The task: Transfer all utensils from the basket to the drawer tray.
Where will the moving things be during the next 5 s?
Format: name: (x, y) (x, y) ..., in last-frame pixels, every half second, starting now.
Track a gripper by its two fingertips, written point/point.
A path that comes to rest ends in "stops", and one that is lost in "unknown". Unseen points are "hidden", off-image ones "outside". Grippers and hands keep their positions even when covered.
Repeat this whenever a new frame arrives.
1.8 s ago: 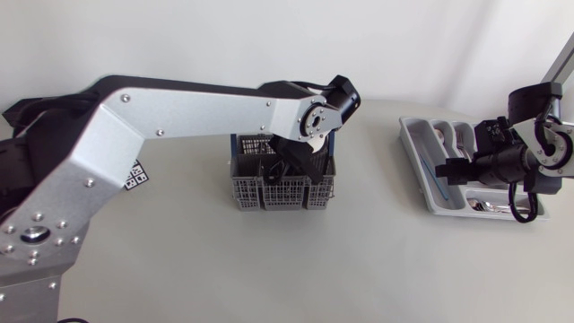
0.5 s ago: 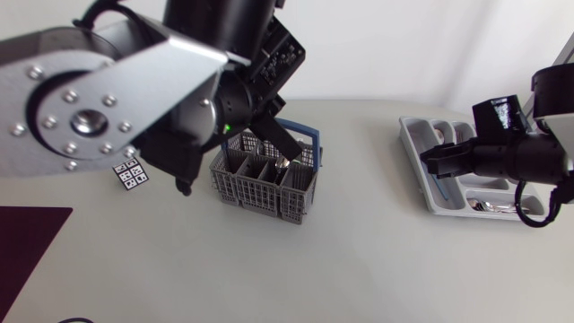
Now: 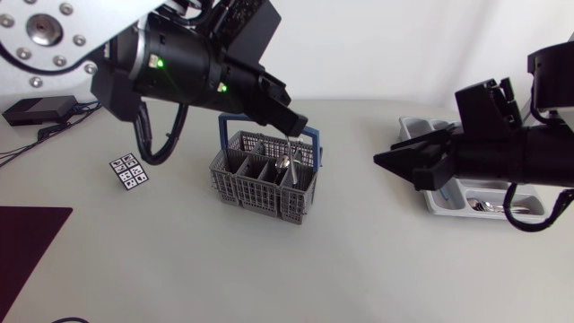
gray cutlery basket with blue handle: (267, 172) (267, 172) (267, 172) (267, 172) (267, 172) (267, 172) (267, 172) (267, 172) (267, 172) (267, 172) (281, 175)
small metal spoon: (291, 155) (304, 161) (304, 161) (305, 161) (356, 180) (406, 199) (457, 192) (491, 192) (500, 202) stops
small metal spoon: (278, 175) (278, 175) (278, 175) (278, 175) (278, 175) (278, 175) (278, 175) (278, 175) (278, 175) (278, 175) (293, 177)
light green plastic spoon: (299, 170) (299, 170) (299, 170) (299, 170) (299, 170) (299, 170) (299, 170) (299, 170) (299, 170) (299, 170) (313, 171)
robot's left gripper: (290, 100)/(290, 100) (303, 120)/(304, 120) (306, 119)/(306, 119) (303, 119)/(308, 120) (281, 75)/(312, 83) (218, 76)/(249, 84) (187, 106)/(214, 114) (187, 132)/(211, 140) (196, 143)/(218, 151) (200, 153)/(211, 158) (222, 164)/(227, 167)
robot's right gripper: (371, 161)/(389, 152) (309, 165)/(324, 156) (294, 161)/(302, 155) (298, 157)/(298, 157) (317, 196)/(317, 196) (399, 201)/(399, 201) (447, 195)/(447, 195) (481, 193)/(481, 193) (496, 208)/(496, 206) (495, 192)/(503, 163) (384, 209)/(394, 177)

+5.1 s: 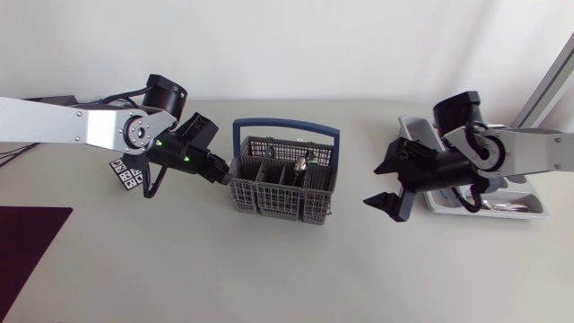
robot's left gripper: (226, 167)/(231, 171) (234, 172)/(239, 176) (226, 169)/(232, 173) (209, 121)/(221, 130) (274, 144)/(289, 155) (291, 144)/(308, 154) (290, 139)/(308, 149) (285, 144)/(303, 156) (287, 150)/(305, 161) (288, 149)/(308, 162) (292, 151)/(306, 160)
robot's right gripper: (368, 206)/(379, 175) (340, 187)/(357, 162) (333, 181)/(352, 156) (355, 182)/(376, 157) (355, 186)/(378, 160) (356, 187)/(380, 163) stops

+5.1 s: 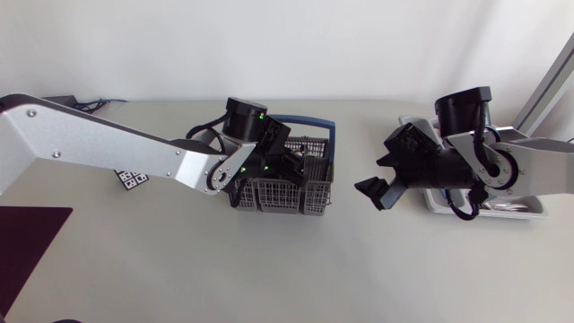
gray cutlery basket with blue handle: (282, 168) (283, 169) (283, 169) (283, 169) (285, 167) (298, 158) stops
small metal spoon: (296, 170) (296, 170) (296, 170) hidden hidden hidden (285, 163) (294, 166) (302, 168) (307, 170) (307, 170)
robot's left gripper: (294, 151)/(306, 159) (297, 153)/(305, 159) (294, 154)/(305, 161) (298, 152)/(311, 162) (304, 156)/(307, 158) (303, 152)/(303, 152) (289, 125)/(289, 125) (270, 97)/(270, 97) (307, 136)/(307, 136) (313, 143)/(313, 143) (312, 144)/(312, 144)
robot's right gripper: (354, 189)/(378, 165) (354, 191)/(378, 166) (354, 192)/(378, 168) (353, 194)/(377, 170) (353, 194)/(377, 170) (352, 197)/(376, 173) (351, 199)/(374, 174) (358, 180)/(384, 151) (327, 186)/(344, 151) (304, 189)/(314, 165) (300, 184)/(303, 178)

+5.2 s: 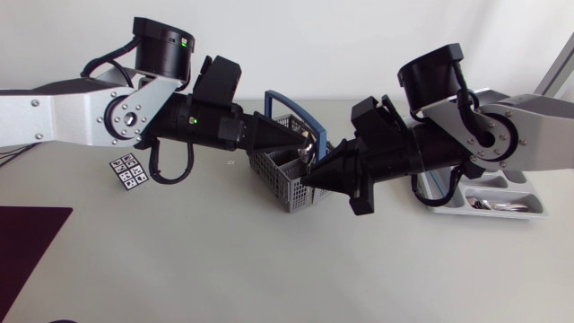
small metal spoon: (307, 170) (309, 226) (307, 244) (307, 244) (307, 244) (307, 245) (323, 254) (399, 241) (474, 215) (484, 210) (494, 204)
robot's left gripper: (312, 144)/(312, 144) (305, 130)/(311, 132) (278, 110)/(287, 109) (248, 132)/(263, 142) (234, 135)/(248, 145) (233, 136)/(247, 146) (233, 136)/(248, 146) (234, 136)/(249, 146) (242, 137)/(257, 149) (240, 137)/(256, 149) (228, 125)/(244, 136)
robot's right gripper: (300, 183)/(301, 180) (305, 193)/(306, 190) (326, 204)/(327, 201) (317, 238)/(322, 223) (298, 244)/(306, 228) (301, 246)/(304, 240) (311, 252)/(311, 251) (391, 243)/(391, 242) (466, 216)/(466, 214) (495, 199)/(495, 198) (494, 204)/(501, 183)

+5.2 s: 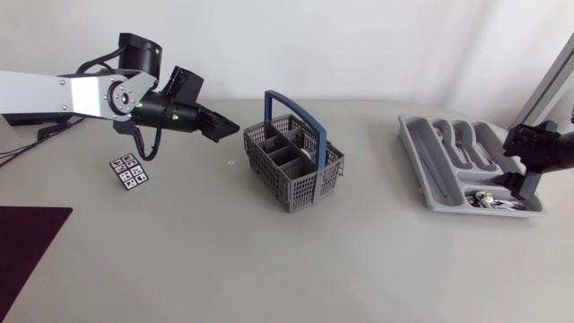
gray cutlery basket with blue handle: (294, 157) (294, 157) (294, 157) (287, 160) (275, 166) (273, 167) (273, 167) (273, 167) (273, 167) (272, 167) (268, 167)
light green plastic spoon: (312, 167) (312, 167) (312, 167) (300, 172) (280, 181) (276, 183) (276, 183) (276, 183) (276, 183) (276, 183) (268, 181)
robot's left gripper: (225, 119)/(241, 128) (226, 129)/(241, 135) (243, 141)/(248, 144) (249, 141)/(252, 143) (255, 141)/(258, 143) (219, 129)/(227, 130) (245, 146)/(253, 146) (261, 161)/(269, 161) (262, 163)/(270, 163) (266, 162)/(272, 162) (268, 162)/(268, 162)
robot's right gripper: (488, 185)/(501, 157) (386, 181)/(404, 155) (352, 150)/(358, 146) (327, 177)/(329, 175) (302, 205)/(304, 202) (329, 200)/(341, 186) (337, 202)/(352, 186) (354, 205)/(370, 189) (359, 207)/(373, 190) (332, 211)/(344, 187) (330, 210)/(343, 186)

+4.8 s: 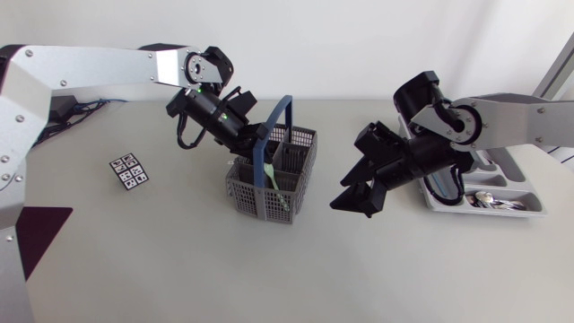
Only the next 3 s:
light green plastic spoon: (274, 183) (258, 179) (241, 170) (193, 126) (193, 138) (207, 163) (220, 188)
robot's left gripper: (269, 161)/(271, 162) (256, 157)/(256, 157) (231, 146)/(231, 145) (175, 102)/(175, 102) (154, 90)/(154, 89) (175, 124)/(175, 124) (210, 173)/(210, 173)
robot's right gripper: (330, 210)/(342, 186) (328, 212)/(340, 188) (321, 219)/(334, 193) (316, 221)/(329, 195) (317, 218)/(330, 191) (320, 217)/(334, 190) (324, 220)/(338, 193)

